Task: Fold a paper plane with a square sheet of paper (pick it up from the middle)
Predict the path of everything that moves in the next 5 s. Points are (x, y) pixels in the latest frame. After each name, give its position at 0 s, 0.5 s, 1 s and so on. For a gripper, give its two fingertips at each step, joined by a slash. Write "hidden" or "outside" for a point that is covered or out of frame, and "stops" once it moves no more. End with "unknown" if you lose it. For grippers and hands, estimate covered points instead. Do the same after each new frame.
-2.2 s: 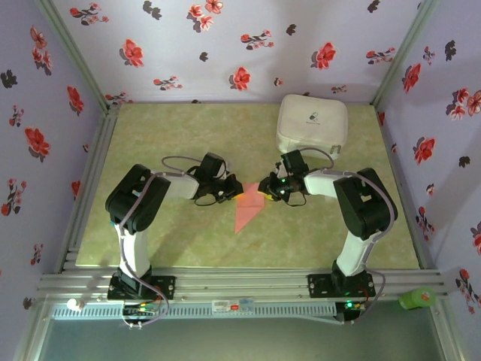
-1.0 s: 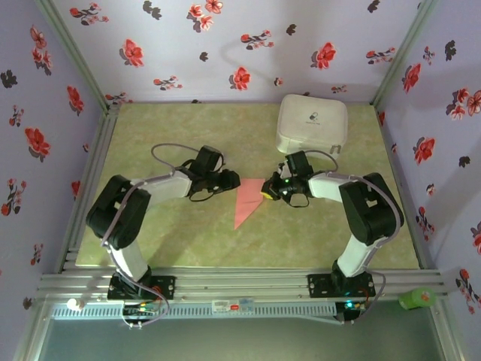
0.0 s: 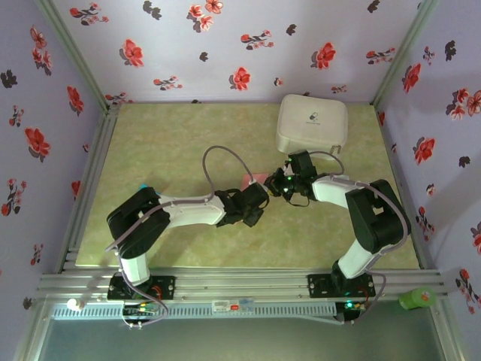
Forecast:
robot's left gripper: (245, 204)/(256, 212) (243, 204)/(251, 210) (244, 205)/(249, 208) (245, 205)/(247, 207) (244, 206)/(245, 206) (241, 206)/(241, 206) (247, 204)/(247, 204) (252, 208)/(252, 208) (256, 207)/(256, 207) (259, 206)/(259, 206) (260, 206)/(260, 206)
robot's right gripper: (264, 187)/(264, 187) (264, 186)/(264, 187) (264, 186)/(264, 187) (264, 186)/(264, 187) (266, 183)/(271, 188) (273, 177)/(279, 183) (270, 178)/(275, 182) (266, 180)/(269, 183) (262, 186)/(263, 187) (262, 189)/(262, 189) (261, 190)/(261, 190)

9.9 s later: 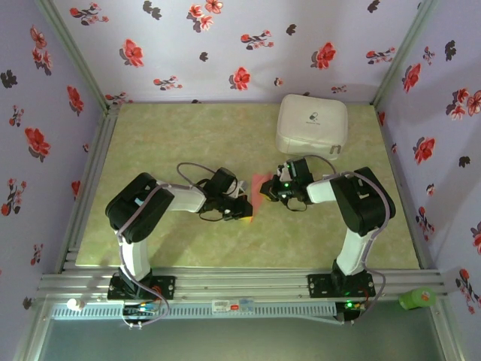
robot's left gripper: (253, 215)/(254, 215) (251, 218)/(253, 217) (250, 218)/(253, 218) (250, 219)/(251, 219) (248, 216)/(250, 215) (264, 203)/(265, 203) (260, 212)/(260, 212) (257, 215)/(257, 215) (251, 221)/(251, 221) (249, 217)/(249, 217) (261, 202)/(261, 202)

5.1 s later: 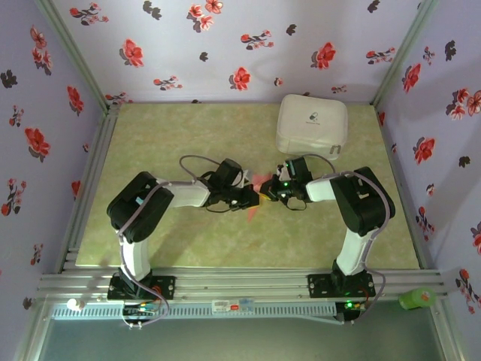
robot's left gripper: (260, 203)/(260, 203) (255, 207)/(255, 207) (251, 211)/(251, 211) stops
robot's right gripper: (260, 192)/(260, 193) (260, 192)/(260, 192) (262, 186)/(263, 187) (254, 191)/(254, 191) (260, 194)/(260, 194) (264, 190)/(264, 190) (270, 185)/(270, 185) (281, 178)/(282, 178) (265, 179)/(265, 179) (258, 185)/(258, 185) (262, 191)/(262, 191)

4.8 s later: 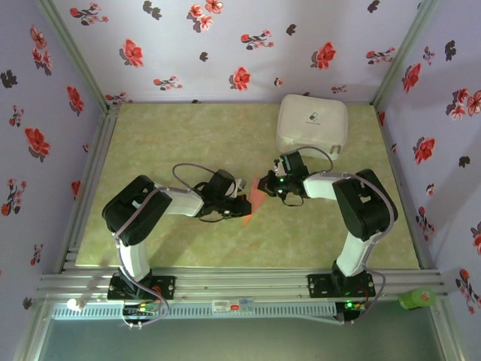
robot's left gripper: (252, 212)/(252, 212) (253, 210)/(253, 210) (263, 203)/(263, 203) (253, 214)/(253, 214) (239, 229)/(239, 229) (252, 203)/(252, 203) (256, 204)/(256, 204) (256, 205)/(256, 205) (257, 205)/(257, 205) (258, 205)/(258, 204) (258, 211)/(258, 210)
robot's right gripper: (258, 188)/(258, 188) (262, 191)/(262, 191) (263, 190)/(263, 190) (263, 191)/(263, 191) (263, 191)/(263, 191) (263, 191)/(263, 191) (263, 190)/(263, 190) (267, 181)/(267, 181) (270, 188)/(270, 188) (279, 182)/(279, 182) (283, 179)/(285, 180)

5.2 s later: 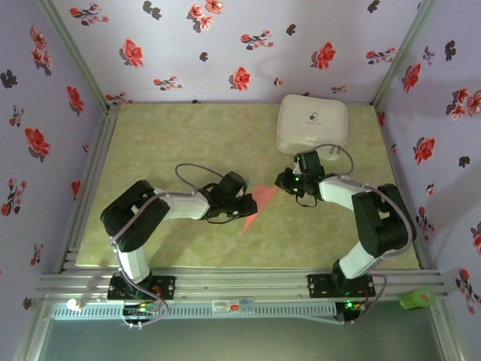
pink paper sheet: (259, 202) (259, 203) (259, 203) (259, 203) (260, 203) (259, 202) (249, 198) (239, 194) (235, 193) (236, 193) (240, 194)
robot's left gripper: (255, 210)/(257, 209) (243, 197)/(248, 196) (245, 207)/(250, 206) (245, 211)/(250, 210) (249, 211)/(253, 210) (253, 210)/(256, 210) (257, 210)/(257, 210) (242, 195)/(242, 195) (232, 199)/(233, 199) (233, 199)/(233, 199) (233, 201)/(237, 201)
robot's right gripper: (277, 182)/(279, 183) (277, 190)/(279, 192) (276, 192)/(279, 194) (276, 192)/(279, 194) (276, 193)/(279, 195) (275, 192)/(278, 195) (275, 192)/(278, 194) (266, 179)/(271, 184) (239, 187)/(246, 192) (241, 192)/(244, 194) (245, 195)/(246, 196)

